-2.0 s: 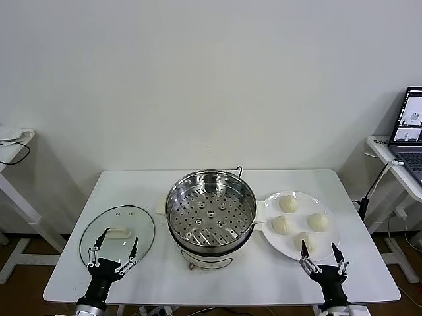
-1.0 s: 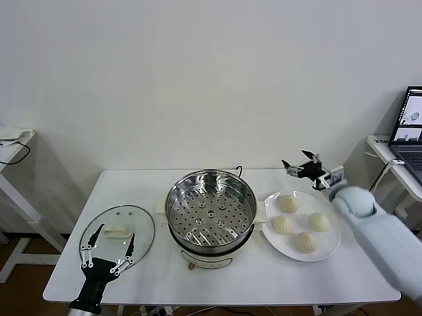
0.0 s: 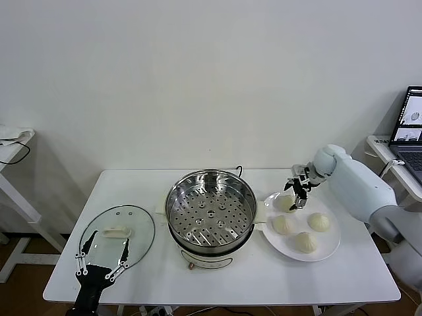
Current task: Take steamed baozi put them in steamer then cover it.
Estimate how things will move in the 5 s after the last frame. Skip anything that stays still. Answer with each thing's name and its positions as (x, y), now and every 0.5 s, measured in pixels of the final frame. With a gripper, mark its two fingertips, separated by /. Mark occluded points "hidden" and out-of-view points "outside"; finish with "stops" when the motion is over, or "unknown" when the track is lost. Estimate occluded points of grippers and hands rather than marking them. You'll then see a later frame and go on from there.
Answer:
white baozi: (288, 203) (286, 203) (283, 184) (258, 182) (227, 186) (213, 189) (210, 192) stops
robot's left gripper: (94, 231)/(128, 239) (93, 232)/(127, 240) (91, 231)/(125, 237) (91, 230)/(126, 237) (91, 233)/(126, 239) (91, 234)/(126, 240) (86, 232)/(122, 237) (85, 231)/(121, 236) (80, 232)/(117, 236) (79, 235)/(116, 238) (77, 236)/(114, 239)
robot's right gripper: (290, 192)/(295, 211) (290, 195)/(295, 210) (280, 172)/(289, 187) (232, 151)/(250, 162) (209, 180)/(230, 185) (205, 191)/(226, 194) (202, 187)/(226, 192) (245, 162)/(262, 181) (279, 188)/(290, 209) (283, 211)/(291, 231) (281, 217)/(288, 234)

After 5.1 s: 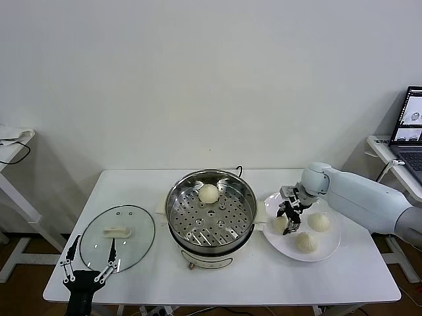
white baozi: (282, 224) (253, 206) (224, 188) (201, 193) (185, 209) (185, 216) stops
white baozi: (305, 242) (305, 242) (305, 242) (305, 242) (305, 242) (305, 242) (305, 242) (305, 242) (305, 242) (305, 242) (300, 235)
robot's left gripper: (77, 236)/(114, 239) (79, 233)/(116, 236) (78, 230)/(115, 233) (75, 229)/(113, 232) (73, 229)/(112, 232) (72, 229)/(110, 231) (75, 228)/(113, 231) (74, 231)/(112, 234) stops
robot's right gripper: (283, 217)/(288, 232) (275, 191)/(282, 206) (226, 169)/(236, 184) (192, 191)/(201, 207) (185, 203)/(193, 220) (183, 200)/(195, 222) (239, 168)/(250, 191) (297, 200)/(310, 222) (307, 223)/(320, 245) (306, 231)/(319, 253) (306, 231)/(315, 247)

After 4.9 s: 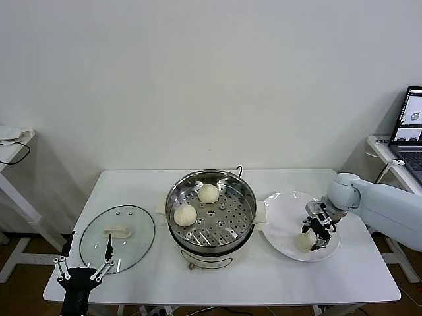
white baozi: (305, 242) (284, 204) (257, 207) (228, 219) (210, 231) stops
white baozi: (318, 222) (318, 222) (318, 222) (318, 222) (318, 222) (318, 222) (318, 222) (318, 222) (318, 221) (318, 220) (313, 204)
robot's right gripper: (307, 233)/(315, 249) (284, 194)/(296, 209) (223, 184)/(243, 192) (206, 216)/(227, 215) (202, 231)/(224, 225) (202, 217)/(229, 213) (255, 169)/(275, 187) (307, 188)/(318, 209) (321, 208)/(329, 229) (321, 213)/(327, 231) (313, 195)/(320, 211)

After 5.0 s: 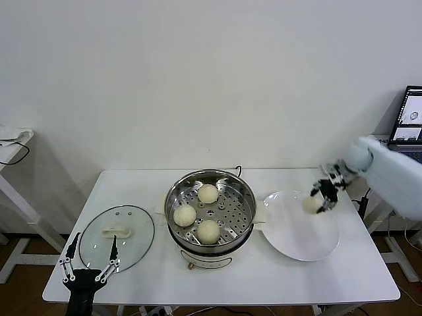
white baozi: (313, 204) (261, 176) (235, 200) (233, 205) (231, 210) stops
robot's left gripper: (77, 234)/(115, 236) (76, 231)/(114, 234) (74, 231)/(113, 233) (72, 230)/(111, 232) (72, 230)/(111, 231) (69, 225)/(108, 228) (74, 219)/(105, 226) (97, 229)/(113, 242) (108, 229)/(117, 243) (108, 217)/(116, 231) (111, 212)/(117, 226)
robot's right gripper: (313, 195)/(320, 211) (260, 168)/(271, 185) (236, 191)/(248, 207) (232, 201)/(243, 216) (230, 192)/(244, 213) (229, 151)/(231, 178) (283, 121)/(260, 137) (315, 178)/(289, 183) (320, 198)/(293, 200) (317, 206)/(291, 208) (318, 208)/(291, 210)

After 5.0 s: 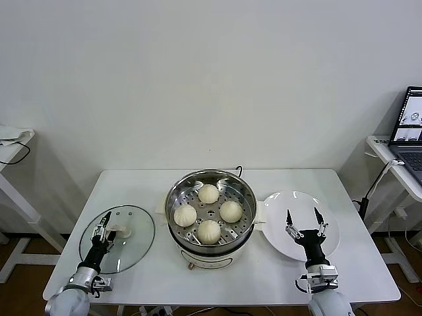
glass lid with white handle: (117, 239) (117, 239) (101, 228) (102, 205) (153, 185) (188, 187) (208, 201) (209, 203) (210, 206) stops
robot's left gripper: (111, 212)/(117, 226) (113, 214)/(115, 222) (108, 215)/(108, 217) (76, 173)/(78, 175) (133, 146)/(135, 148) (187, 158)/(188, 161) (202, 171)/(203, 174) (208, 175)/(208, 178) (209, 179)/(209, 182) stops

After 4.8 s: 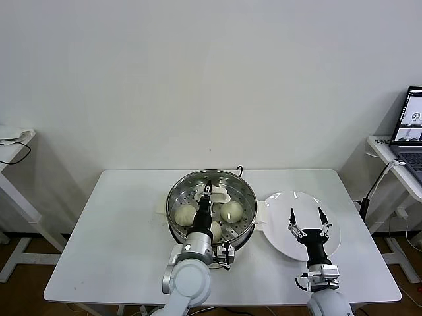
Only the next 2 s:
robot's left gripper: (211, 180)/(211, 182) (210, 181)/(210, 184) (210, 178)/(210, 189) (194, 178)/(199, 198) (136, 176)/(159, 193)
robot's right gripper: (322, 208)/(295, 209) (321, 208)/(294, 208) (321, 208)/(294, 209) (322, 207)/(295, 207) (331, 210)/(304, 207)

